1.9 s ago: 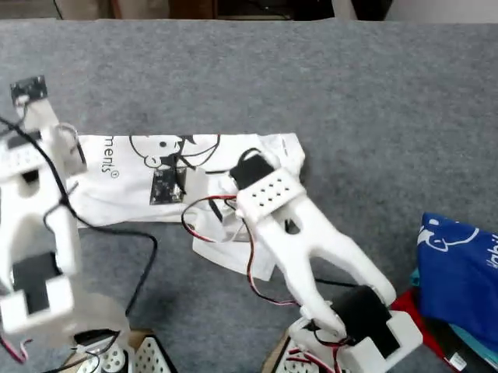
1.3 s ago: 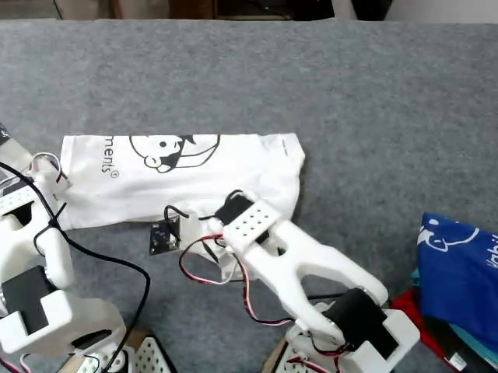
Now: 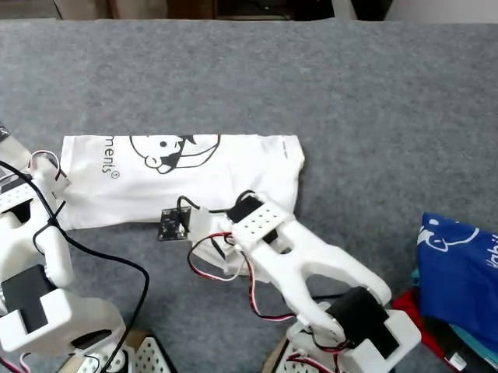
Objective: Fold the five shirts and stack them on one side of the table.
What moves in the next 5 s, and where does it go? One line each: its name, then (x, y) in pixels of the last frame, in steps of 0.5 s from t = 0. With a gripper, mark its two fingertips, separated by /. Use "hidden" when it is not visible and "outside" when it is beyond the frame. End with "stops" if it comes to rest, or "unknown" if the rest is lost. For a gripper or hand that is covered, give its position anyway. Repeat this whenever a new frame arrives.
right gripper: (246, 263)/(243, 270) (241, 270)/(237, 277) (238, 272)/(231, 285) (230, 271)/(223, 285) (226, 262)/(223, 267) (230, 237)/(228, 242) (239, 192)/(237, 197) (237, 173)/(235, 178) (244, 159)/(242, 166) (253, 167)/(250, 175) (260, 181)/(257, 189)

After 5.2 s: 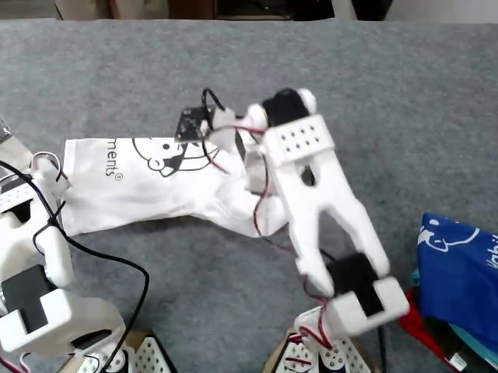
right gripper: (263, 187)/(260, 195) (249, 201)/(246, 208) (235, 215)/(232, 221) (245, 207)/(242, 213) (261, 194)/(258, 200) (277, 181)/(274, 187) (288, 206)/(284, 212) (288, 202)/(284, 208) (285, 188)/(282, 194) (282, 169)/(279, 175) (280, 159)/(277, 164)

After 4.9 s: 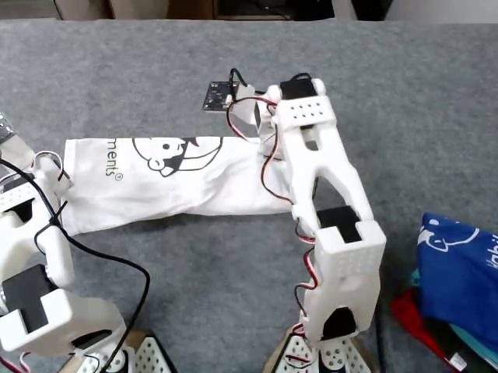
white printed T-shirt: (182, 180) (182, 180) (182, 180) (181, 180) (181, 180) (181, 180) (181, 180) (181, 180) (181, 180) (181, 179) (138, 185)
left gripper: (55, 197)/(63, 192) (55, 197)/(63, 192) (55, 197)/(63, 192) (55, 197)/(63, 192) (55, 197)/(63, 192) (55, 197)/(63, 192) (56, 196)/(65, 192) (59, 195)/(70, 190) (61, 194)/(74, 189) (68, 192)/(75, 189) (24, 200)/(28, 196)
right gripper: (280, 157)/(277, 162) (279, 166)/(275, 171) (232, 196)/(230, 201) (218, 185)/(216, 191) (209, 174)/(207, 179) (202, 172)/(200, 177) (212, 166)/(209, 172) (244, 166)/(240, 171) (276, 166)/(272, 171) (295, 166)/(290, 171) (335, 176)/(330, 182)

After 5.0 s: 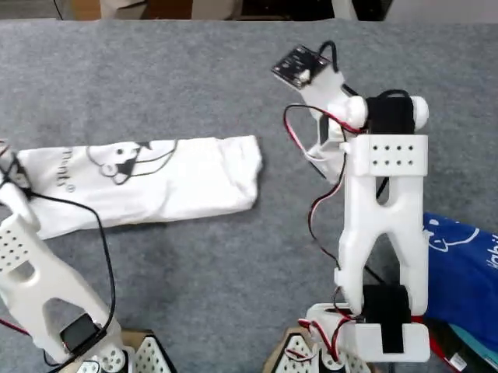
white printed T-shirt: (138, 185) (114, 187) (122, 185) (157, 180) (170, 176) stops
left gripper: (24, 200)/(28, 196) (4, 186)/(9, 182) (72, 155)/(77, 153) (162, 145)/(168, 146) (196, 154)/(201, 155) (198, 160)/(206, 162) (182, 145)/(200, 146) (167, 129)/(193, 130) (120, 140)/(137, 138) (149, 154)/(168, 153) (183, 161)/(204, 163)
right gripper: (335, 176)/(330, 182) (330, 194)/(324, 197) (326, 215)/(321, 218) stops

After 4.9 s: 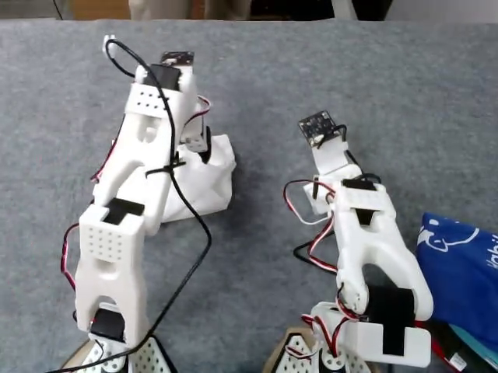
left gripper: (183, 161)/(205, 163) (186, 162)/(198, 164) (181, 170)/(188, 171) (208, 185)/(216, 188) (227, 198)/(241, 203) (183, 159)/(216, 161) (176, 162)/(195, 163) (179, 169)/(187, 170) (180, 169)/(198, 170) (180, 176)/(189, 177) (191, 170)/(197, 171)

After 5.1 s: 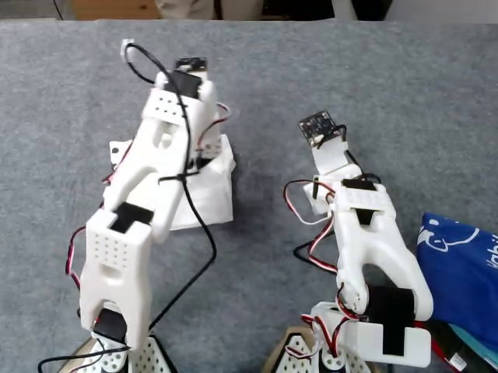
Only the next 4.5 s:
left gripper: (194, 168)/(200, 169) (214, 181)/(220, 183) (208, 176)/(218, 178) (173, 141)/(188, 142) (144, 139)/(156, 138) (115, 136)/(124, 135) (108, 146)/(114, 144) (120, 157)/(126, 155) (112, 141)/(118, 139) (104, 129)/(111, 127)
right gripper: (326, 212)/(321, 215) (326, 212)/(321, 215) (326, 212)/(321, 215) (310, 204)/(304, 207) (268, 182)/(263, 187) (227, 161)/(222, 166) (211, 146)/(207, 151) (225, 140)/(220, 145) (230, 128)/(225, 133) (243, 144)/(238, 150)

